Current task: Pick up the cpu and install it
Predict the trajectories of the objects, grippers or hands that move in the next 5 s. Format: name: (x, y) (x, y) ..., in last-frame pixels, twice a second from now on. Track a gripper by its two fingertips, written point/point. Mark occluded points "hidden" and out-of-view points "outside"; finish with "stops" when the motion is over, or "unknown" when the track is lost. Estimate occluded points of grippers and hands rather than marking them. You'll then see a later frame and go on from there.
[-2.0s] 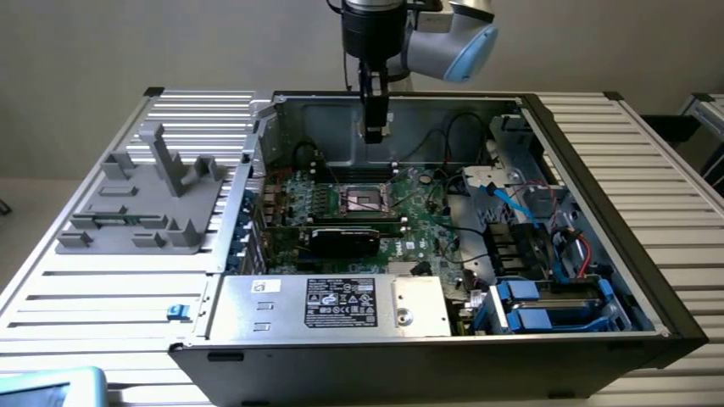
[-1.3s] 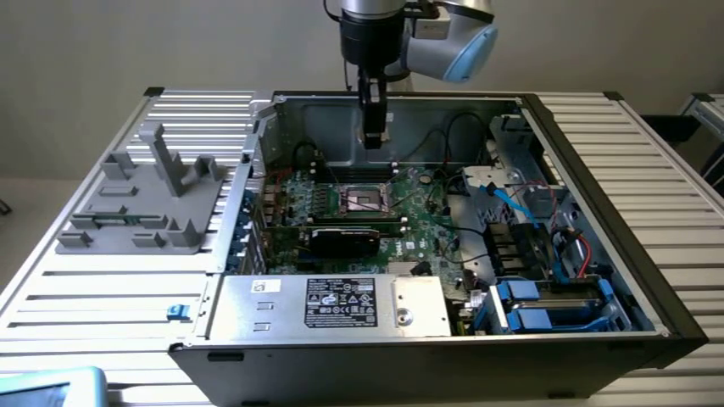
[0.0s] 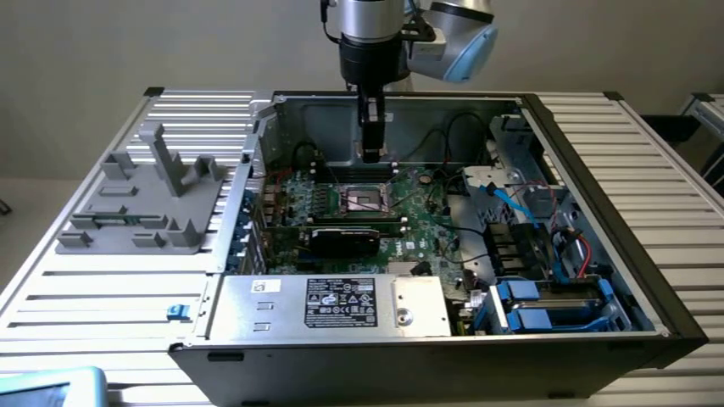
CPU chip: (371, 151) (371, 156) (371, 161) (370, 166) (370, 171) (370, 174) (369, 176) (369, 179) (369, 182) stops
gripper: (371, 161)/(369, 141) (371, 166)/(369, 146) (371, 171)/(369, 151) (370, 176)/(368, 155) (370, 180)/(368, 160) (370, 183)/(368, 162) (369, 187)/(368, 166) (369, 190)/(367, 170) stops

